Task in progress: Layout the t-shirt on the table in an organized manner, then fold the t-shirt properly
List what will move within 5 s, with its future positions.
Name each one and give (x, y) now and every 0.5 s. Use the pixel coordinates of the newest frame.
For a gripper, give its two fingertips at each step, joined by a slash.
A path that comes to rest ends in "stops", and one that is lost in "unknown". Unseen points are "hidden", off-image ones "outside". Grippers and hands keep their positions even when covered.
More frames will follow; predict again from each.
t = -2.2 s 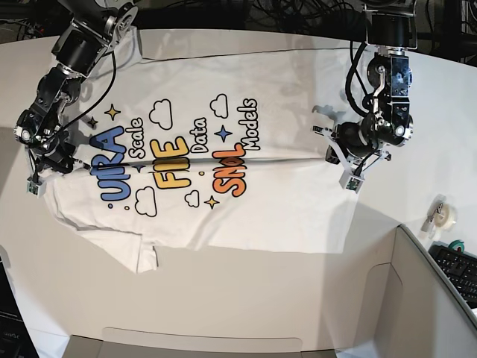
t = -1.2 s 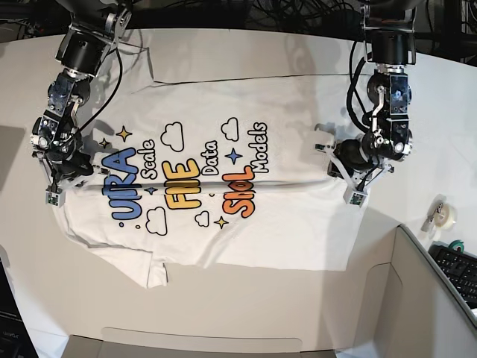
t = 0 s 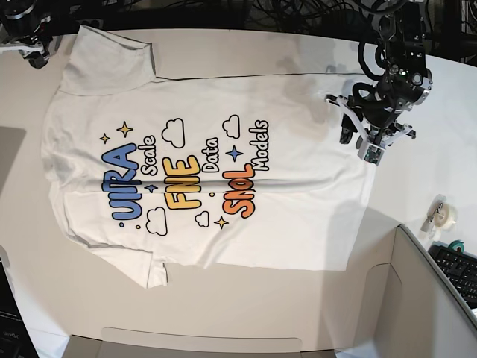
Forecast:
left gripper: (36, 68)/(43, 64) (63, 67)/(70, 55) (84, 75)/(88, 48) (86, 74)/(90, 54) (87, 73)/(92, 59) (89, 72)/(94, 64) (89, 72)/(94, 64) (89, 72)/(94, 64) (83, 71)/(89, 64) (76, 69)/(82, 65) (76, 91)/(83, 87)
right gripper: (343, 142)/(359, 147) (343, 135)/(360, 140) (341, 136)/(359, 141) (354, 124)/(368, 120) (367, 112)/(378, 98) (374, 103)/(383, 81) (363, 102)/(372, 81) (361, 97)/(365, 83) (358, 91)/(360, 81) (370, 95)/(371, 87) (367, 114)/(368, 104)

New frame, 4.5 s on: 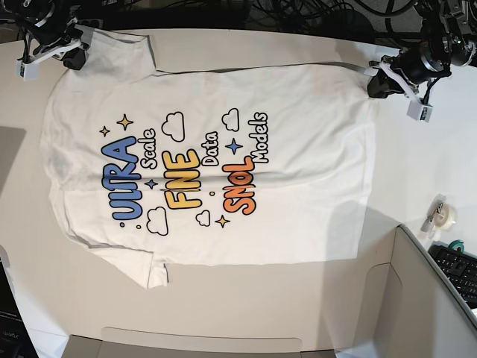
white printed t-shirt: (206, 161) (206, 165) (207, 173) (209, 185) (210, 195) stops
left gripper: (76, 69)/(82, 65) (76, 91)/(83, 87) (79, 118)/(85, 113) (83, 149)/(89, 143) (88, 174)/(94, 168) (98, 181)/(104, 176) (97, 183)/(103, 177) (94, 181)/(100, 175) (99, 191)/(103, 163) (72, 213)/(77, 197) (51, 132)/(65, 107)
right gripper: (370, 95)/(371, 87) (367, 114)/(368, 104) (369, 133)/(370, 123) (374, 153)/(375, 143) (378, 168)/(378, 159) (376, 167)/(377, 157) (377, 163)/(377, 154) (377, 162)/(377, 153) (374, 164)/(386, 137) (379, 166)/(391, 139) (377, 158)/(389, 131)

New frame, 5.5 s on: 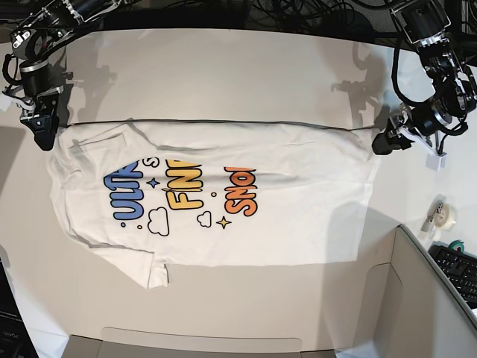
white printed t-shirt: (209, 195) (209, 195) (209, 195) (209, 195) (209, 195) (209, 195) (210, 195) (219, 181) (214, 138) (214, 126) (215, 125)
left gripper: (45, 150)/(54, 134) (30, 129)/(38, 118) (46, 137)/(58, 115) (57, 157)/(66, 139) (63, 151)/(69, 145) (63, 151)/(69, 145) (66, 151)/(72, 145) (65, 136)/(71, 131) (56, 85)/(61, 80) (54, 72)/(60, 67) (53, 69)/(59, 63)
right gripper: (375, 152)/(388, 125) (373, 148)/(387, 123) (373, 147)/(386, 122) (373, 147)/(386, 122) (383, 136)/(394, 112) (370, 146)/(381, 121) (366, 141)/(371, 125) (379, 119)/(381, 109) (384, 84)/(386, 75) (385, 73)/(387, 63) (385, 72)/(388, 61)

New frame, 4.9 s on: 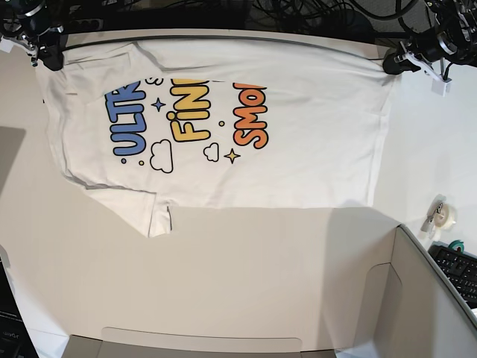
left gripper: (54, 71)/(60, 66) (47, 60)/(54, 50) (15, 54)/(23, 44) (18, 136)/(25, 124) (54, 192)/(59, 178) (64, 198)/(68, 184) (65, 194)/(70, 180) (76, 192)/(76, 176) (90, 192)/(84, 170) (89, 187)/(84, 168) (105, 191)/(108, 181)
right gripper: (385, 72)/(387, 62) (385, 75)/(392, 55) (408, 71)/(413, 51) (400, 131)/(408, 108) (384, 181)/(395, 159) (370, 191)/(382, 170) (357, 193)/(369, 172) (351, 193)/(364, 173) stops

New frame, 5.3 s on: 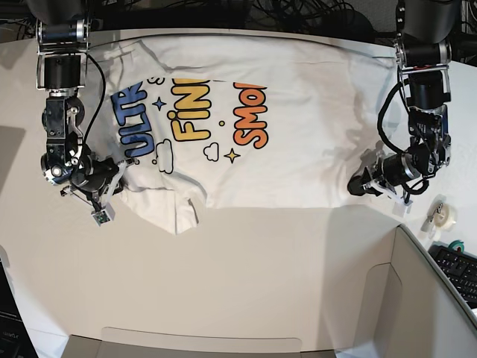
white printed t-shirt: (228, 123) (216, 121) (218, 116) (221, 97) (217, 89) (212, 78) (209, 73) stops
left gripper: (115, 193)/(122, 189) (71, 189)/(78, 186) (60, 176)/(68, 173) (63, 144)/(71, 142) (54, 122)/(62, 119) (54, 99)/(62, 96) (56, 92)/(64, 88) (47, 94)/(66, 90) (25, 103)/(65, 103) (26, 110)/(70, 110) (64, 114)/(109, 108)
right gripper: (351, 192)/(361, 173) (356, 196)/(357, 186) (370, 182)/(371, 172) (387, 146)/(388, 137) (381, 133)/(381, 125) (376, 114)/(377, 106) (373, 96)/(375, 84) (366, 87)/(374, 64) (374, 91)/(381, 68) (400, 102)/(406, 79) (398, 106)/(404, 83)

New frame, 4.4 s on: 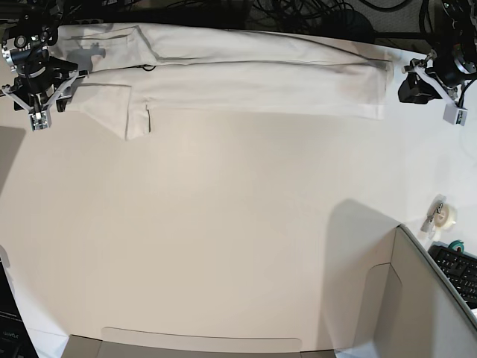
left gripper: (18, 110)/(61, 111) (59, 111)/(104, 104) (82, 124)/(130, 122) (104, 122)/(139, 112) (116, 115)/(137, 107) (116, 107)/(135, 98) (116, 99)/(133, 89) (113, 98)/(129, 89) (106, 100)/(123, 91) (113, 99)/(130, 89) (113, 103)/(130, 94)
right gripper: (400, 101)/(406, 78) (398, 106)/(404, 84) (398, 105)/(404, 82) (397, 104)/(403, 81) (397, 104)/(403, 81) (395, 103)/(401, 81) (392, 102)/(399, 79) (387, 100)/(394, 77) stops

